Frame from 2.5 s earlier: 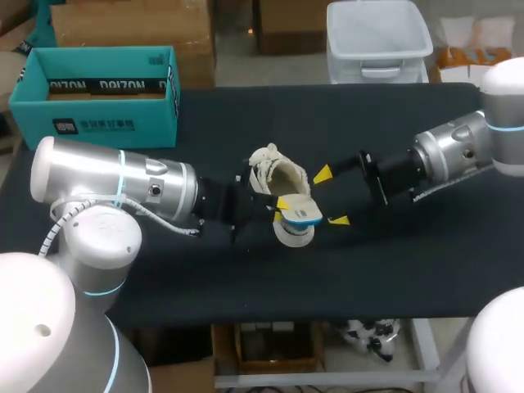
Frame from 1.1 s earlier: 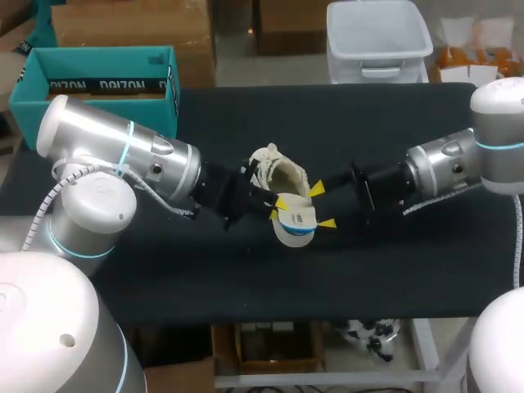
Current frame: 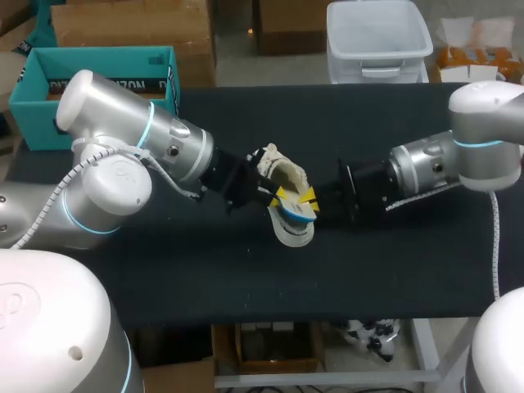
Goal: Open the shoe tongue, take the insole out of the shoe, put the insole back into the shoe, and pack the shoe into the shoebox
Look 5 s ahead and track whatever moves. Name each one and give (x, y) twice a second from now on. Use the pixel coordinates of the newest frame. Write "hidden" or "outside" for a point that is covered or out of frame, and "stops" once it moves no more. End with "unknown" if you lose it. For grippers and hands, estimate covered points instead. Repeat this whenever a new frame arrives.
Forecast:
robot's left gripper: (281, 197) (283, 194) (282, 194) (284, 200) (281, 198) (284, 194) (287, 200) (287, 200) (285, 192) (286, 195) (292, 199)

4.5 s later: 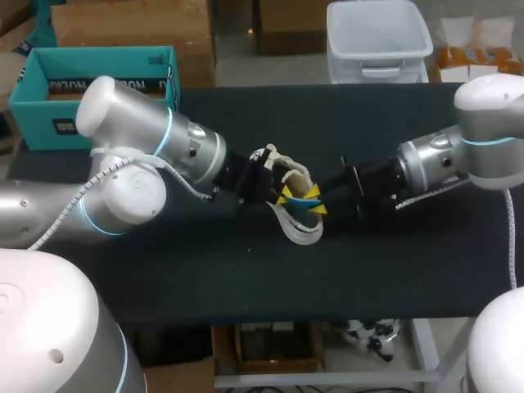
robot's left gripper: (286, 195) (292, 199) (291, 200) (288, 199) (292, 200) (290, 198) (275, 192) (264, 188) (247, 187) (242, 181) (219, 179)
robot's right gripper: (312, 205) (315, 207) (316, 207) (311, 203) (316, 206) (318, 209) (316, 218) (320, 221) (324, 204) (314, 207) (313, 215)

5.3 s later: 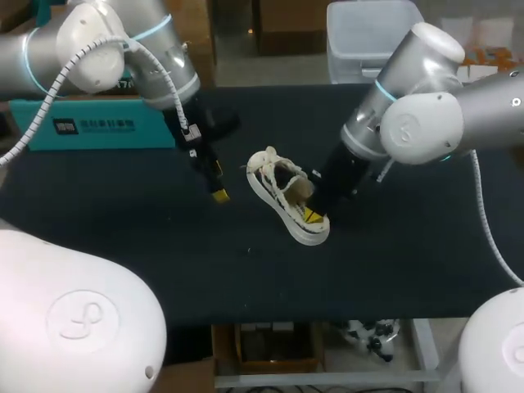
black and cream canvas shoe: (288, 196) (288, 196) (288, 196) (288, 196) (288, 196) (288, 196) (288, 196) (279, 190) (270, 183) (249, 158) (220, 125)
white insole with blue underside: (293, 201) (293, 201) (293, 201) (293, 201) (293, 201) (293, 201) (293, 201) (282, 194) (272, 187) (247, 162) (215, 130)
robot's left gripper: (219, 180) (230, 173) (231, 178) (242, 185) (268, 193) (275, 192) (277, 194) (285, 190) (265, 166) (241, 131) (211, 100)
robot's right gripper: (312, 218) (324, 203) (348, 180) (361, 178) (372, 184) (386, 181) (400, 179) (407, 181) (406, 176) (395, 170) (397, 171)

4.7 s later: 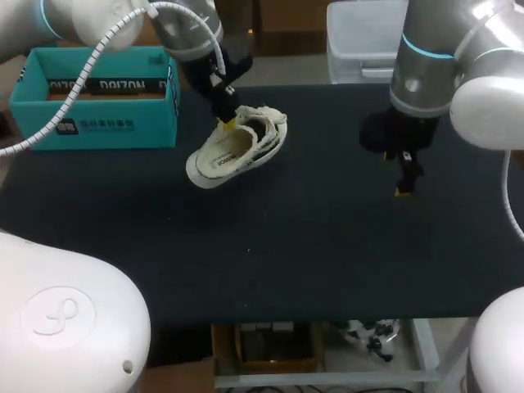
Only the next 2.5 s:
black and cream canvas shoe: (239, 147) (208, 111) (153, 75) (97, 40) (102, 65) (105, 88)
white insole with blue underside: (234, 151) (201, 115) (147, 80) (93, 44) (98, 69) hidden
robot's left gripper: (228, 119) (195, 78) (129, 26) (83, 8) (89, 34) (96, 58)

